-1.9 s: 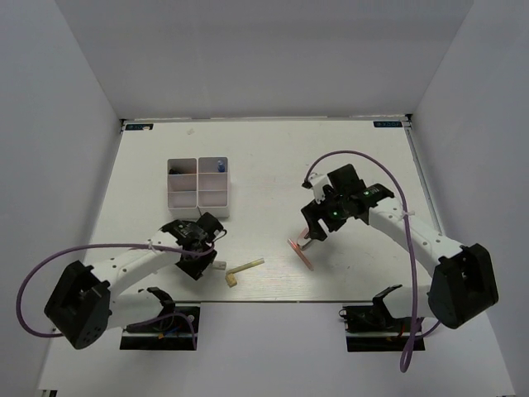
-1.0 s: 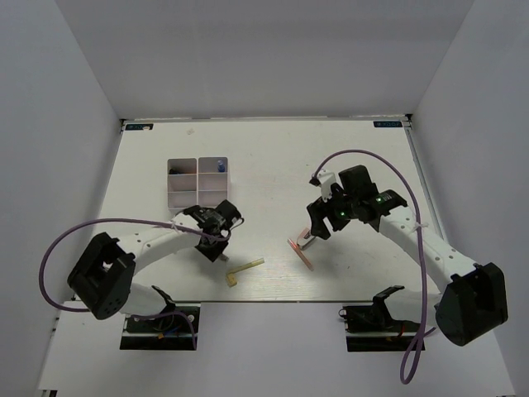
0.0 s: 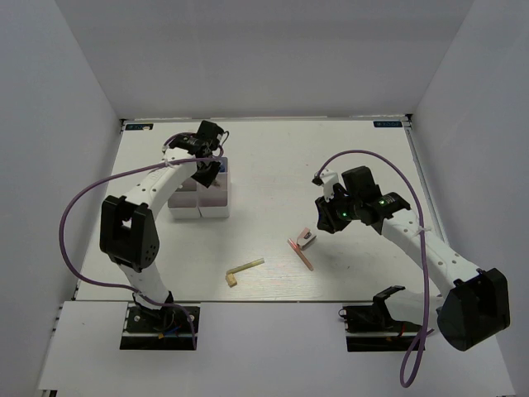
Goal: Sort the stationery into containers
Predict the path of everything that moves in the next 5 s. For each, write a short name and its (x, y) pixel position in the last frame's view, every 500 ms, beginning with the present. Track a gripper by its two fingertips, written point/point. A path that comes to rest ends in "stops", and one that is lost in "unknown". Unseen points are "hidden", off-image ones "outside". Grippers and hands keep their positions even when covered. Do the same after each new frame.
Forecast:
small yellow eraser: (231, 280) (231, 280) (231, 280) (231, 280) (231, 280) (231, 280) (232, 280) (235, 277) (217, 200) (209, 183) (212, 183)
robot's left gripper: (209, 183)/(212, 179) (207, 185)/(209, 181) (205, 185)/(209, 177) (212, 179)/(212, 179) (213, 244)/(236, 242) (216, 274)/(234, 274) (225, 276)/(237, 274) (231, 271)/(237, 270) (209, 194)/(214, 190) (202, 183)/(205, 178) (205, 184)/(211, 177)

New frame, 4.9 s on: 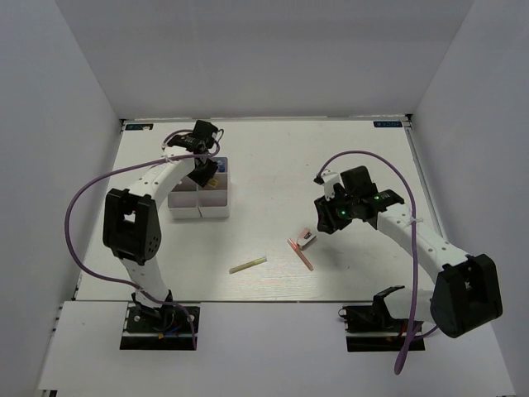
yellow highlighter pen: (248, 265) (248, 265) (248, 265) (248, 265) (247, 264) (223, 229) (193, 200) (186, 199) (179, 196) (181, 199) hidden
robot's left gripper: (205, 183)/(210, 177) (218, 172)/(218, 172) (252, 244)/(263, 251) (254, 251)/(262, 262) (259, 256)/(261, 258) (236, 229)/(238, 230) (184, 180)/(185, 180) (182, 180)/(183, 180) (167, 180)/(169, 179) (169, 178)/(171, 178) (167, 185)/(180, 179)

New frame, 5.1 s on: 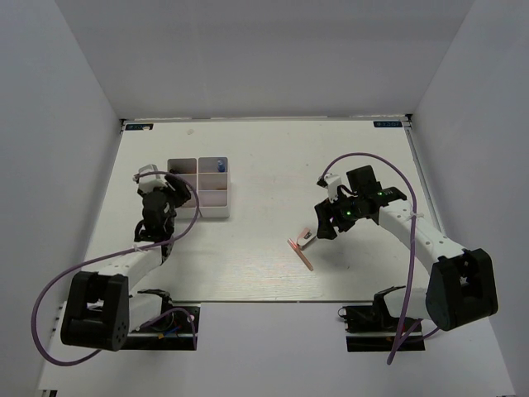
orange highlighter pen: (301, 255) (301, 255) (301, 255) (301, 255) (301, 255) (299, 256) (280, 265) hidden hidden hidden hidden
robot's left gripper: (166, 186)/(183, 180) (223, 178)/(237, 176) (274, 239)/(290, 235) (280, 245)/(292, 239) (284, 246)/(296, 239) (286, 248)/(292, 244) (276, 252)/(278, 251) (199, 195)/(202, 194) (179, 167)/(182, 167) (187, 173)/(189, 173) (193, 186)/(195, 186)
robot's right gripper: (318, 235)/(331, 225) (324, 231)/(339, 223) (338, 217)/(353, 212) (340, 213)/(355, 209) (341, 212)/(357, 208) (343, 210)/(359, 206) (345, 209)/(361, 205) (342, 209)/(358, 205) (340, 211)/(356, 207) stops

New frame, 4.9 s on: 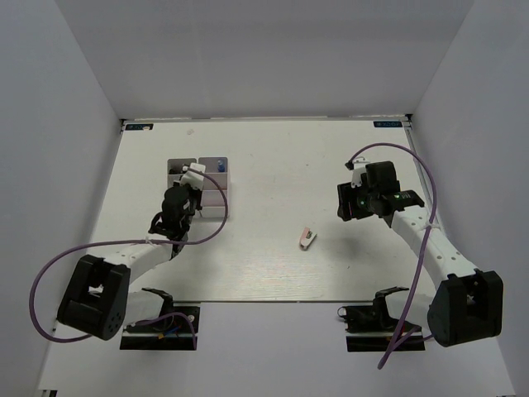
robot's left gripper: (192, 184)/(195, 184) (183, 174)/(195, 176) (182, 218)/(207, 221) (176, 226)/(203, 228) (176, 226)/(202, 228) (169, 224)/(197, 224) (148, 224)/(177, 219) (147, 224)/(176, 219) (147, 224)/(176, 219) (147, 224)/(177, 219) (159, 221)/(161, 221)
robot's right gripper: (339, 213)/(354, 209) (326, 227)/(338, 214) (333, 258)/(320, 236) (313, 250)/(297, 232) (309, 238)/(302, 232) (294, 214)/(289, 206) (226, 199)/(226, 190) (206, 203)/(208, 194) (207, 198)/(208, 189) (207, 202)/(209, 189) (210, 195)/(210, 195)

